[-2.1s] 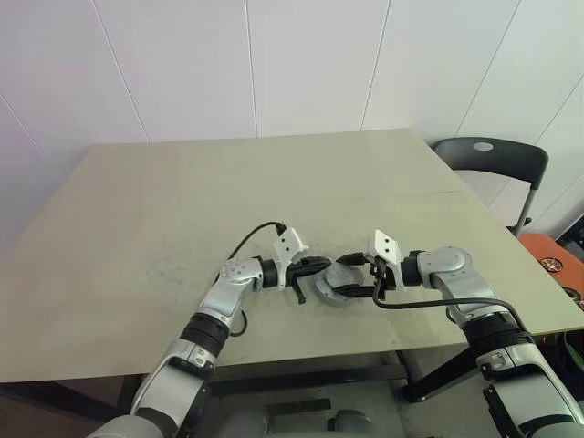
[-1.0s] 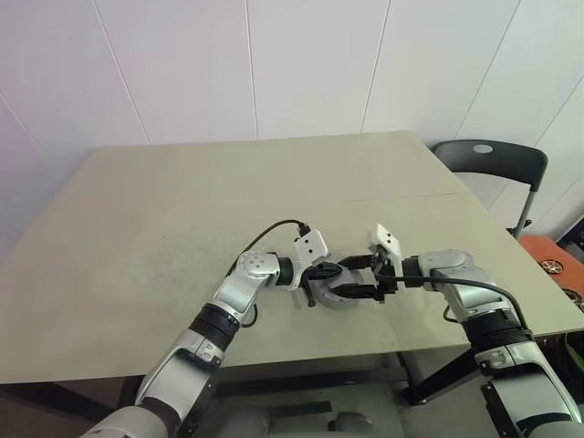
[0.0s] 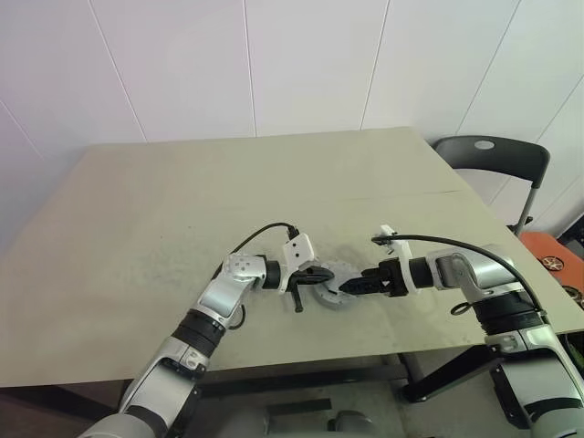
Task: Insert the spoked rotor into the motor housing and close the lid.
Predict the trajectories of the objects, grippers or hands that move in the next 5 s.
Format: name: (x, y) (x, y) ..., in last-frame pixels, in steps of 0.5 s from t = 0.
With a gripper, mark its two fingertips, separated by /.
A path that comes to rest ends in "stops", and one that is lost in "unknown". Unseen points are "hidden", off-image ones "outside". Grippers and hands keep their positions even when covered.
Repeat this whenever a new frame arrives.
grey round lid: (338, 283) (304, 275) (304, 263) (312, 262) (328, 261) (351, 275) (347, 295) (341, 293) (349, 293) (352, 287) (342, 287)
grey motor housing: (338, 287) (302, 276) (297, 258) (307, 257) (324, 256) (347, 267) (353, 287) (349, 284) (357, 285) (353, 286) (345, 282)
left gripper: (334, 274)/(333, 276) (305, 254)/(304, 256) (292, 265)/(291, 268) (306, 250)/(306, 253) (329, 222)/(330, 225) (335, 222)/(335, 224) (333, 223)/(334, 226) (332, 226)/(332, 229) (335, 229)/(336, 232) (336, 235)/(336, 238) (333, 241)/(334, 244)
right gripper: (351, 282)/(339, 288) (292, 291)/(279, 284) (299, 272)/(286, 263) (309, 272)/(297, 266) (322, 274)/(312, 272) (347, 285)/(337, 287) (359, 289)/(345, 306) (360, 282)/(344, 309) (369, 283)/(351, 308) (361, 267)/(351, 264) (360, 241)/(343, 264)

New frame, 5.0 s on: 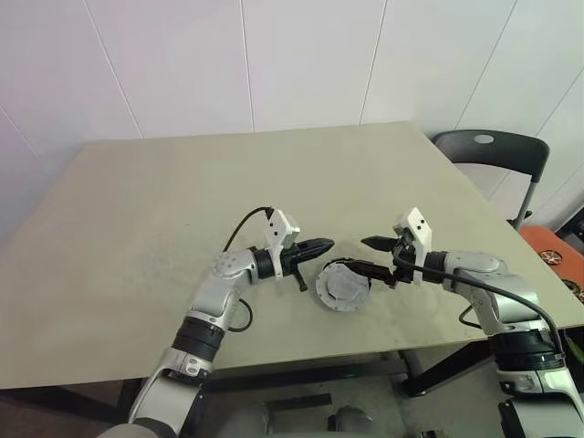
grey round lid: (342, 287) (344, 287) (343, 287) (344, 286) (346, 282) (349, 275) (353, 274) (354, 277) stops
left gripper: (333, 241)/(334, 244) (313, 255)/(313, 258) (305, 259)/(305, 262) (304, 259)/(304, 262) (304, 258)/(304, 261) (303, 259)/(304, 261) (304, 259)/(305, 262) (305, 260)/(305, 263) (305, 261)/(305, 264) (309, 261)/(309, 264) (314, 262)/(314, 265)
right gripper: (360, 241)/(343, 264) (352, 257)/(338, 283) (348, 265)/(335, 296) (344, 270)/(333, 303) (340, 264)/(327, 291) (345, 257)/(331, 279) (349, 255)/(334, 276) (349, 259)/(336, 282) (348, 261)/(336, 285) stops

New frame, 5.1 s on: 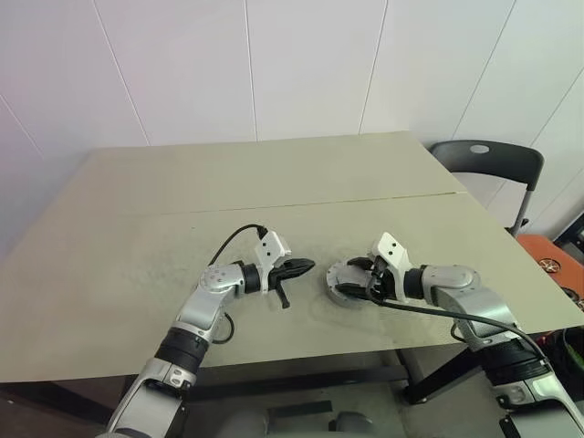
left gripper: (315, 262)/(315, 265) (315, 261)/(315, 264) (316, 261)/(316, 264) (317, 262)/(317, 265) (317, 262)/(317, 265) (316, 264)/(316, 267) (317, 265)/(317, 267) (336, 267)/(336, 269) (348, 270)/(347, 273) (347, 277)/(347, 280) (347, 281)/(347, 283)
right gripper: (347, 263)/(335, 287) (346, 263)/(336, 287) (348, 261)/(335, 283) (346, 259)/(333, 281) (345, 259)/(331, 281) (343, 262)/(332, 285) (342, 264)/(333, 290) (342, 265)/(332, 291) (343, 266)/(331, 291) (345, 267)/(333, 291) (363, 275)/(346, 288)

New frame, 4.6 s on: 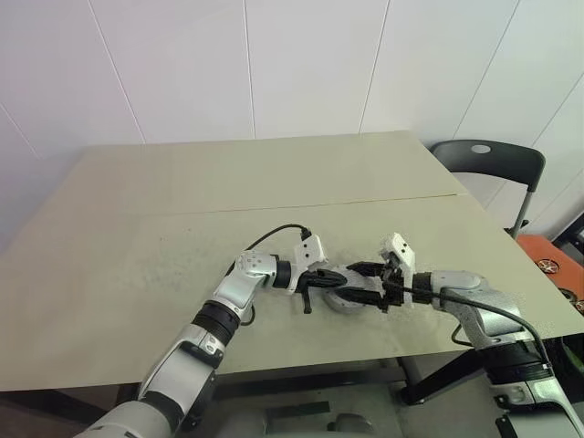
grey round lid: (346, 285) (348, 286) (339, 283) (331, 281) (326, 280) (319, 270) (324, 222) (319, 218) (315, 215) (311, 219) (300, 214)
grey motor housing: (346, 290) (348, 291) (339, 288) (331, 286) (326, 284) (319, 276) (324, 228) (319, 225) (315, 222) (311, 226) (300, 221)
left gripper: (347, 278)/(347, 281) (348, 281)/(347, 284) (342, 275)/(342, 278) (340, 269)/(340, 271) (335, 252)/(335, 255) (302, 204)/(306, 205) (266, 214)/(269, 212) (281, 219)/(286, 208) (297, 224)/(302, 203) (306, 222)/(312, 204) (297, 216)/(302, 199)
right gripper: (346, 267)/(334, 291) (368, 277)/(349, 287) (351, 284)/(335, 279) (343, 287)/(330, 275) (339, 287)/(330, 274) (334, 280)/(326, 266) (332, 236)/(334, 219) (328, 233)/(330, 216) (325, 231)/(326, 212) (321, 235)/(321, 217) (321, 228)/(321, 209)

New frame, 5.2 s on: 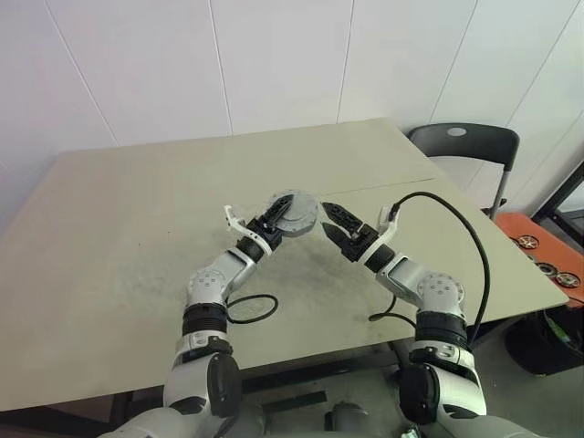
grey round lid: (294, 210) (222, 210) (163, 230) (135, 247) (123, 257) (126, 263) (125, 266) (128, 270) (134, 276) (141, 258) (134, 259)
grey motor housing: (294, 216) (222, 216) (164, 235) (136, 253) (124, 262) (127, 268) (126, 271) (129, 276) (135, 282) (142, 264) (136, 265)
left gripper: (290, 212)/(294, 194) (218, 213)/(218, 196) (162, 232)/(160, 215) (133, 246)/(138, 227) (110, 262)/(130, 233) (115, 277)/(133, 240) (110, 278)/(149, 244) (115, 286)/(157, 249) (138, 300)/(177, 266) (197, 236)/(237, 231) (234, 216)/(265, 234)
right gripper: (321, 222)/(321, 203) (318, 225)/(316, 207) (313, 228)/(311, 213) (311, 233)/(308, 216) (307, 237)/(302, 224) (306, 243)/(300, 231) (305, 245)/(298, 235) (304, 245)/(298, 237) (304, 246)/(298, 240) (297, 246)/(291, 242) (329, 209)/(306, 221)

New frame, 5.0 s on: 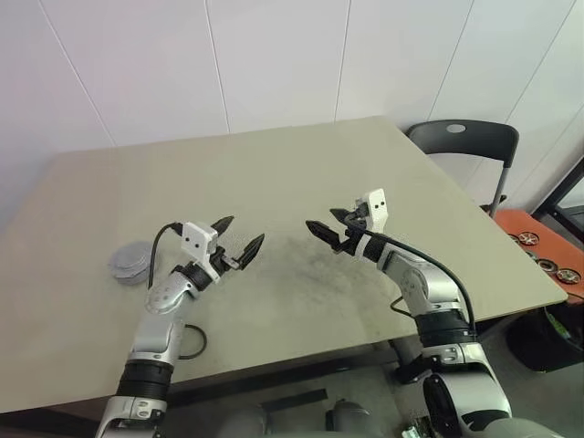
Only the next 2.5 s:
left gripper: (234, 216)/(265, 234) (238, 215)/(267, 236) (240, 214)/(269, 236) (241, 214)/(269, 236) stops
right gripper: (329, 209)/(306, 221) (327, 211)/(304, 227) (326, 214)/(305, 234) stops

